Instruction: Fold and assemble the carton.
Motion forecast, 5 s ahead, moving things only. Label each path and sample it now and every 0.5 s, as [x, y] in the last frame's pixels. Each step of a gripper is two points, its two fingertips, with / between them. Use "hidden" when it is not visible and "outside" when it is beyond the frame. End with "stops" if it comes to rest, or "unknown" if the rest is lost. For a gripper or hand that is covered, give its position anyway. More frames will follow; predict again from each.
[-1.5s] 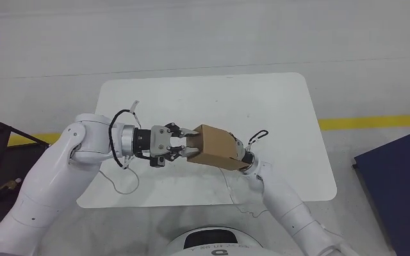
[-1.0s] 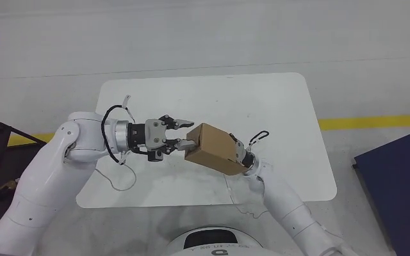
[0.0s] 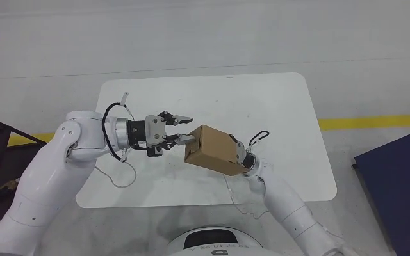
brown cardboard carton: [215, 150] [215, 150] [215, 150] [214, 150] [214, 150] [215, 147] [217, 144] [214, 141] [202, 138] [206, 153] [209, 156]
left gripper: [193, 119]/[195, 138] [193, 116]/[195, 144] [193, 113]/[195, 150] [189, 104]/[194, 151] [190, 100]/[196, 147] [179, 92]/[189, 138] [164, 82]/[179, 129] [135, 76]/[158, 120] [84, 76]/[120, 110] [49, 95]/[92, 121] [60, 99]/[100, 125]
right gripper: [217, 137]/[210, 157] [217, 137]/[210, 157] [217, 136]/[210, 156] [216, 136]/[210, 156] [215, 136]/[209, 156] [217, 134]/[211, 154] [220, 131]/[212, 151] [216, 128]/[209, 148] [201, 124]/[197, 144] [200, 144]/[204, 160] [201, 134]/[206, 154]

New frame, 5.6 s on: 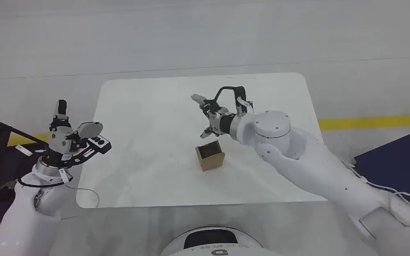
brown cardboard carton: [210, 156] [210, 156] [210, 156] [206, 154] [217, 147] [220, 147] [218, 131] [211, 113] stops
right gripper: [192, 96]/[201, 138] [197, 98]/[204, 140] [213, 144]/[240, 172] [211, 156]/[222, 169] [221, 143]/[227, 148] [226, 138]/[231, 145] [224, 120]/[231, 128] [207, 103]/[243, 122] [213, 88]/[231, 123] [210, 100]/[222, 121] [207, 111]/[214, 120]

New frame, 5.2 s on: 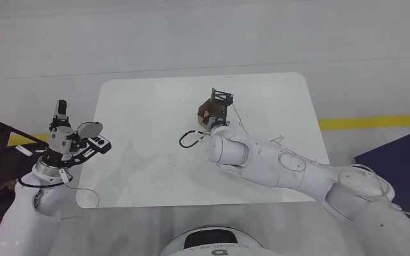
brown cardboard carton: [211, 113] [214, 121] [216, 129] [218, 138] [218, 138] [218, 138] [218, 136] [220, 129] [214, 136] [207, 142] [206, 141]
left gripper: [62, 100]/[102, 125] [62, 100]/[102, 125] [62, 100]/[102, 125] [62, 100]/[102, 125] [62, 100]/[102, 125] [62, 100]/[102, 125] [62, 100]/[102, 125] [62, 100]/[102, 125] [92, 111]/[124, 142] [122, 123]/[146, 159] [144, 117]/[161, 154]
right gripper: [206, 115]/[210, 119] [211, 121]/[216, 125] [217, 127]/[221, 132] [222, 132]/[227, 138] [234, 125]/[244, 139] [227, 137]/[237, 145] [226, 140]/[230, 144] [227, 138]/[231, 141] [219, 138]/[223, 143] [211, 139]/[216, 146] [209, 134]/[218, 145]

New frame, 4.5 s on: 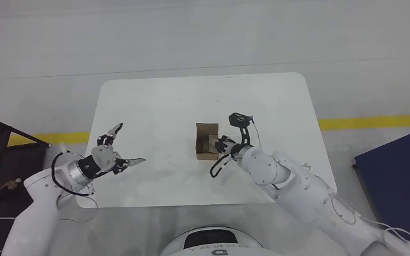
left gripper: [122, 123]/[146, 159] [144, 117]/[161, 154] [170, 137]/[172, 172] [176, 137]/[172, 171] [181, 136]/[172, 170] [186, 134]/[173, 165] [190, 134]/[173, 161] [193, 140]/[174, 158] [198, 140]/[185, 152] [200, 137]/[192, 150] [195, 148]/[188, 154]
right gripper: [211, 139]/[216, 146] [209, 134]/[218, 145] [207, 133]/[218, 144] stops

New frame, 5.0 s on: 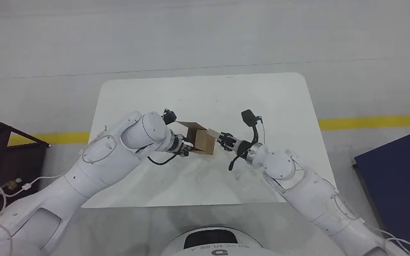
brown cardboard carton: [200, 138] [197, 141] [195, 143] [196, 143] [197, 141] [195, 139] [197, 139] [197, 138] [200, 139] [205, 141] [210, 142]
left gripper: [195, 148]/[188, 154] [180, 135]/[168, 155] [169, 123]/[155, 153] [180, 119]/[162, 146] [191, 130]/[168, 152] [194, 140]/[169, 159] [198, 140]/[173, 161] [188, 128]/[168, 151] [190, 129]/[172, 150] [194, 134]/[179, 151] [198, 138]/[186, 152]
right gripper: [208, 131]/[218, 142] [209, 142]/[223, 140] [207, 155]/[223, 142] [196, 168]/[212, 158] [207, 152]/[217, 148] [208, 140]/[221, 145] [211, 129]/[225, 140] [204, 135]/[215, 143] [205, 132]/[216, 141] [209, 128]/[221, 139] [212, 123]/[225, 137]

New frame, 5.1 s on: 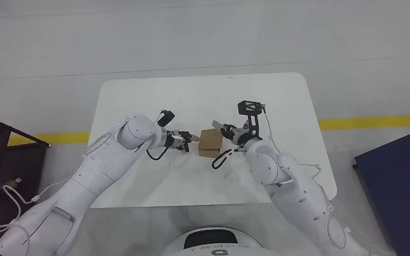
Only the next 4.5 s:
left gripper: [199, 139]/[188, 152] [203, 140]/[189, 154] [207, 142]/[191, 156] [210, 143]/[192, 157] [213, 144]/[193, 157] [214, 145]/[194, 158] stops
right gripper: [213, 122]/[226, 136] [207, 130]/[228, 135] [200, 139]/[230, 134] [206, 137]/[230, 137] [215, 133]/[229, 141] [216, 136]/[227, 142] [216, 141]/[226, 143] [216, 146]/[224, 143] [216, 149]/[224, 145] [217, 151]/[224, 146]

